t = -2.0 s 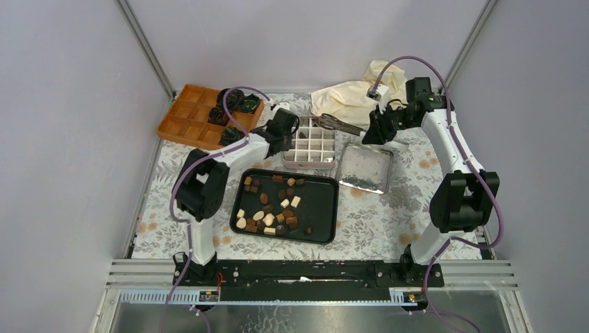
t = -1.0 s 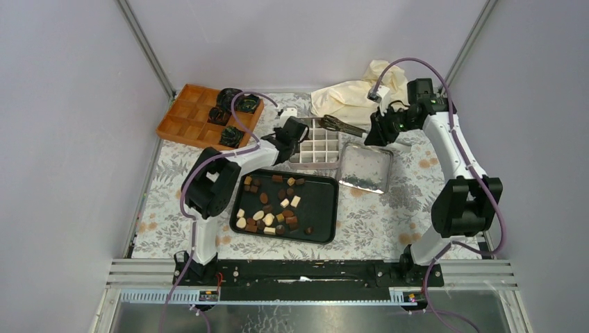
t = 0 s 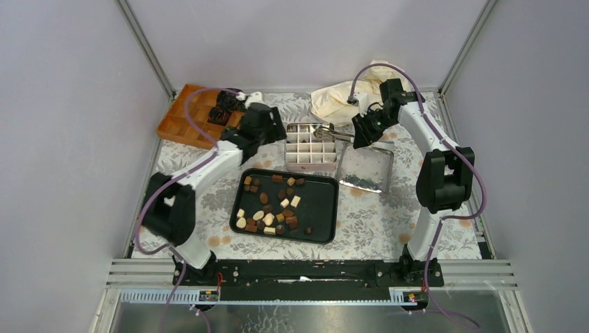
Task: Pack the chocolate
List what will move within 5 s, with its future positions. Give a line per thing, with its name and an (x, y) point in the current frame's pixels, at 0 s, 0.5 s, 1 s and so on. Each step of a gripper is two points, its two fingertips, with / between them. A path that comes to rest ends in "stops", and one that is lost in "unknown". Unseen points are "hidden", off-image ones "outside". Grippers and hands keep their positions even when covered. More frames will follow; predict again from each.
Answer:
metal tongs with white handle: (353, 139) (353, 140) (354, 145) (362, 194) (364, 214) (357, 216) (349, 217) (347, 213) (348, 205) (357, 177) (366, 148)
round dark chocolate: (308, 230) (308, 230) (308, 230) (308, 230) (308, 230) (308, 230) (308, 230) (307, 221) (305, 206) (318, 170) (331, 133)
robot's left gripper: (267, 136)/(286, 131) (252, 150)/(273, 143) (247, 159)/(266, 151) (247, 189)/(258, 183) (251, 200)/(261, 191) (258, 198)/(267, 188) (261, 194)/(269, 184) stops
robot's right gripper: (354, 147)/(358, 143) (352, 148)/(357, 144) (355, 155)/(359, 149) (365, 206)/(366, 198) (370, 224)/(370, 213) (363, 222)/(361, 210) (359, 223)/(356, 213) (356, 223)/(354, 215) (356, 213)/(356, 206) (362, 171)/(365, 166) (365, 155)/(370, 153)

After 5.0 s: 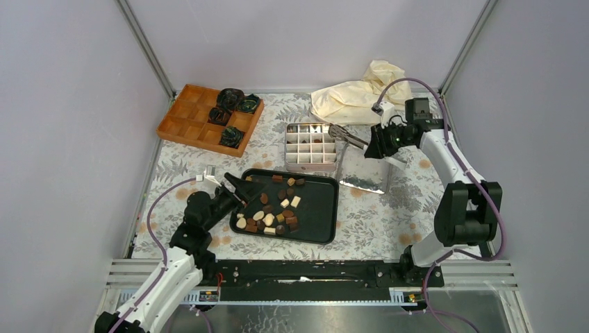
metal tongs with white handle: (366, 146) (366, 144) (364, 145) (361, 148) (360, 148) (360, 148) (359, 148) (356, 159) (349, 184) (344, 206) (340, 212)
robot's right gripper: (365, 155)/(370, 152) (365, 151)/(370, 149) (362, 152)/(367, 149) (359, 156)/(364, 153) (359, 156)/(364, 154) (358, 156)/(364, 153) (358, 155)/(365, 151) (356, 166)/(360, 160) (353, 195)/(353, 186) (349, 215)/(347, 205) (348, 218)/(346, 208)

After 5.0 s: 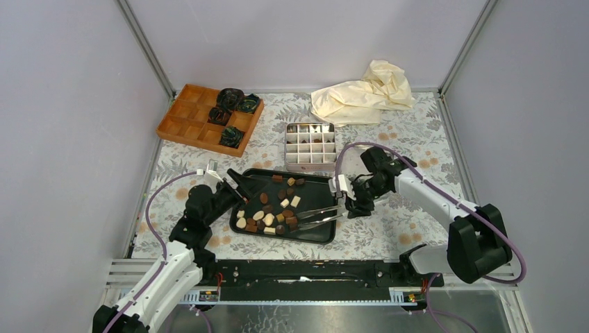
metal tongs with white handle: (340, 212) (335, 215) (334, 216) (331, 213) (330, 212) (345, 203) (353, 192) (358, 186) (359, 185) (360, 184) (361, 177)
small brown chocolate: (293, 226) (292, 226) (291, 227) (290, 226) (290, 225) (300, 206) (309, 185) (314, 173) (316, 171) (317, 169) (316, 160)
robot's left gripper: (262, 193)/(271, 184) (262, 193)/(271, 184) (263, 194)/(271, 184) (263, 194)/(271, 184) (263, 194)/(272, 184) (262, 185)/(271, 177) (272, 156)/(282, 152) (281, 141)/(290, 139) (283, 142)/(287, 141) (283, 141)/(283, 141) (274, 133)/(274, 133)
robot's right gripper: (348, 218)/(346, 208) (346, 218)/(344, 210) (344, 221)/(342, 211) (339, 220)/(337, 210) (337, 217)/(335, 210) (349, 211)/(349, 205) (359, 198)/(361, 193) (360, 196)/(363, 191) (361, 196)/(363, 191) (362, 195)/(365, 190) (366, 168)/(368, 163)

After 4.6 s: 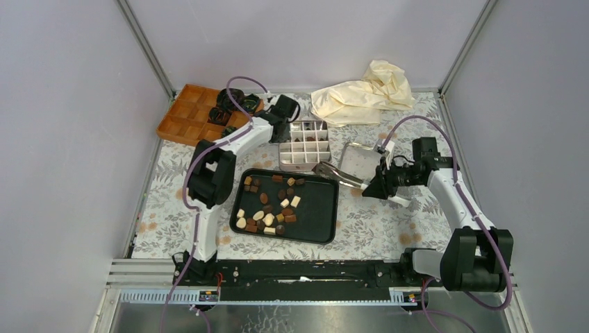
metal tongs with white handle: (360, 184) (361, 175) (362, 166) (363, 157) (364, 161) (363, 158) (349, 153) (336, 148) (334, 148) (333, 149) (335, 174)
small brown chocolate: (317, 168) (316, 158) (315, 147) (314, 136) (318, 139) (322, 143) (309, 145) (298, 147) stops
robot's left gripper: (280, 139)/(280, 139) (275, 135)/(275, 135) (272, 143)/(272, 143) (282, 134)/(282, 134) (286, 140)/(290, 139) (269, 131)/(286, 127) (244, 169)/(263, 164) (250, 189)/(263, 179) (253, 188)/(266, 178) (253, 184)/(266, 174) (259, 177)/(269, 169)
robot's right gripper: (363, 194)/(365, 189) (366, 163)/(368, 158) (367, 168)/(368, 162) (366, 169)/(368, 163) (367, 170)/(369, 166) (364, 168)/(367, 164) (344, 163)/(347, 158) (337, 158)/(340, 153) (335, 157)/(339, 152) (333, 155)/(338, 149) (338, 186)/(339, 177)

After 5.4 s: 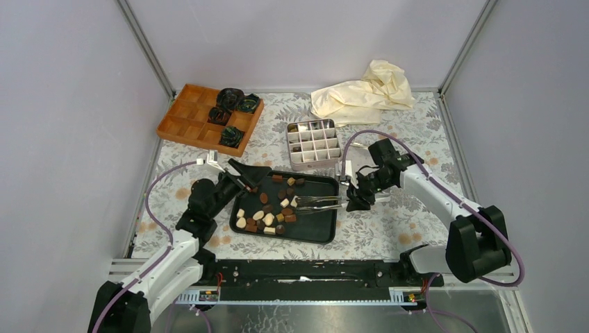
metal tongs with white handle: (343, 201) (342, 193) (335, 190) (334, 190) (337, 181) (342, 166) (347, 152) (346, 151) stops
white rectangular chocolate: (295, 201) (295, 201) (295, 201) (294, 201) (297, 186) (303, 163) (309, 142) (309, 142) (308, 142) (307, 145) hidden
robot's right gripper: (347, 211)/(346, 201) (349, 201)/(348, 191) (339, 196)/(337, 185) (340, 198)/(338, 190) (342, 196)/(342, 189) (348, 179)/(350, 174) (346, 161)/(350, 156) stops

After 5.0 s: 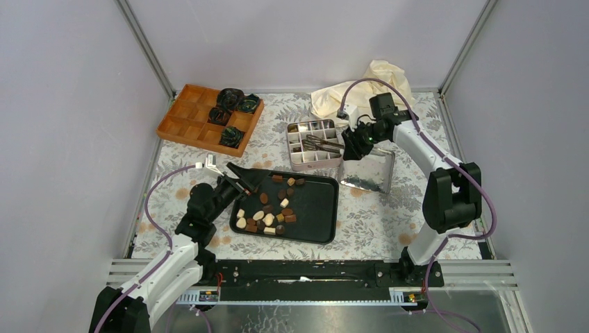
metal tongs with white handle: (343, 148) (341, 170) (339, 197) (340, 203) (341, 204) (339, 212) (335, 213) (332, 215) (330, 212) (344, 180) (352, 142)
brown rectangular chocolate: (290, 218) (290, 218) (290, 218) (290, 218) (290, 218) (290, 218) (288, 221) (287, 223) (289, 218) (301, 180) (314, 139)
robot's left gripper: (263, 180)/(271, 172) (262, 184)/(272, 176) (261, 189)/(274, 181) (262, 191)/(273, 182) (260, 192)/(271, 182) (265, 203)/(275, 192) (268, 206)/(279, 195) stops
robot's right gripper: (343, 158)/(348, 152) (343, 179)/(344, 171) (345, 205)/(343, 196) (347, 210)/(345, 199) (349, 213)/(347, 201) (345, 219)/(344, 208) (340, 218)/(339, 209) (339, 221)/(337, 211) (338, 217)/(337, 209) (349, 187)/(350, 179) (355, 150)/(358, 143)

